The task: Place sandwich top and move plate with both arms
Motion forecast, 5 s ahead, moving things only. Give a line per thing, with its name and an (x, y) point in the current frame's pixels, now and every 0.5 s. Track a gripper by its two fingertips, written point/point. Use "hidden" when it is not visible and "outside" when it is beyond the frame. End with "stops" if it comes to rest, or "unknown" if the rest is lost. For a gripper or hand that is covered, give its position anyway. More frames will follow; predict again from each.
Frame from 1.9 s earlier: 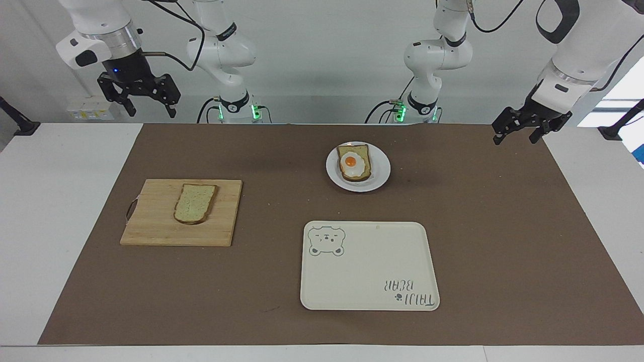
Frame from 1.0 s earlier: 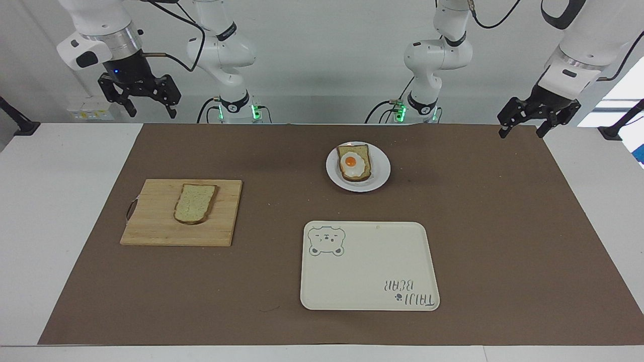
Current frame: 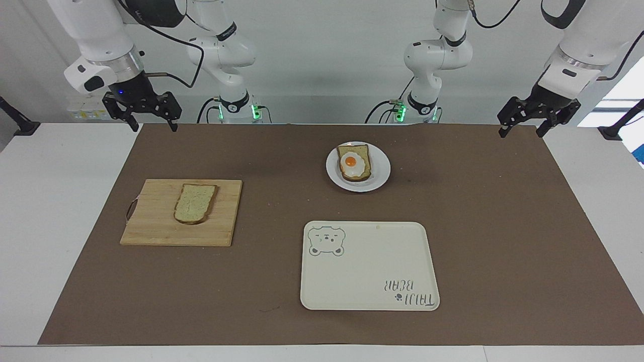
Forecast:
plain bread slice: (195, 203) (195, 203) (195, 203) (195, 203) (195, 203) (195, 203) (195, 203) (195, 203) (194, 203) (194, 197) (207, 186)
robot's right gripper: (140, 133)/(176, 133) (155, 157)/(189, 155) (156, 180)/(187, 176) (159, 195)/(189, 191) (164, 198)/(191, 194) (167, 200)/(191, 196) (179, 200)/(186, 199) (181, 200)/(182, 200) (179, 200)/(181, 200) (176, 192)/(177, 192) (186, 181)/(187, 181)

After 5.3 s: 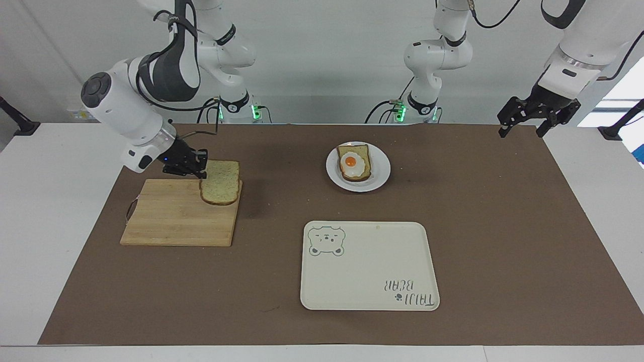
plain bread slice: (219, 182) (256, 176) (300, 168) (325, 164) (350, 159) (357, 162) stops
robot's left gripper: (504, 134)/(539, 133) (504, 134)/(539, 133) (504, 134)/(539, 133) (504, 134)/(539, 133) (504, 134)/(539, 133) (504, 134)/(539, 133) (503, 134)/(538, 133) (502, 131)/(536, 130) (486, 127)/(514, 133) (450, 146)/(470, 156) (405, 160)/(422, 171)
robot's right gripper: (206, 176)/(207, 176) (250, 168)/(251, 168) (287, 162)/(289, 162) (326, 155)/(327, 155) (338, 152)/(339, 152) (345, 157)/(346, 157) (340, 163)/(349, 161) (310, 177)/(336, 172) (267, 177)/(296, 174) (234, 172)/(264, 173) (189, 159)/(220, 161)

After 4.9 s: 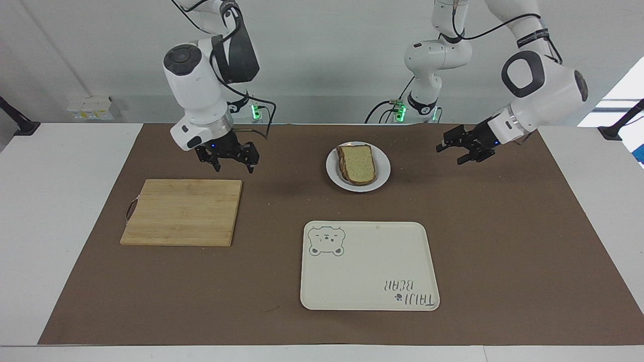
plain bread slice: (357, 164) (357, 164) (357, 164) (352, 163) (351, 163) (362, 172) (373, 191) (381, 221) (380, 250) (361, 255) (364, 257)
white round plate: (358, 167) (358, 167) (358, 167) (353, 166) (352, 166) (363, 175) (374, 194) (383, 224) (382, 253) (362, 257) (363, 259)
bread slice with fried egg: (354, 163) (354, 163) (354, 163) (349, 163) (349, 163) (359, 171) (370, 189) (378, 219) (377, 247) (357, 252) (359, 253)
robot's left gripper: (412, 159)/(429, 171) (381, 159)/(398, 170) (377, 160)/(387, 166) (373, 160)/(376, 162) (377, 161)/(378, 162) (391, 169)/(391, 170) (405, 187)/(405, 187) (415, 215)/(415, 216) (414, 243)/(415, 244) (392, 247)/(394, 248) (409, 247)/(423, 254)
robot's right gripper: (196, 163)/(227, 165) (166, 145)/(199, 149) (137, 118)/(173, 123) (132, 118)/(169, 120) (132, 118)/(170, 120) (137, 118)/(174, 119) stops

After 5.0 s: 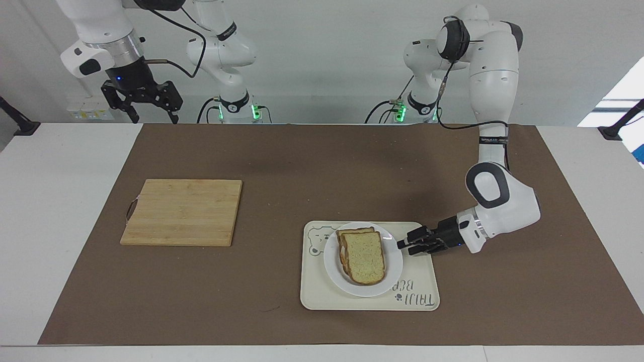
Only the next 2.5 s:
robot's left gripper: (408, 247)/(421, 254) (437, 244)/(458, 246) (474, 221)/(504, 220) (494, 164)/(527, 163) (501, 142)/(535, 140) (501, 136)/(536, 135)

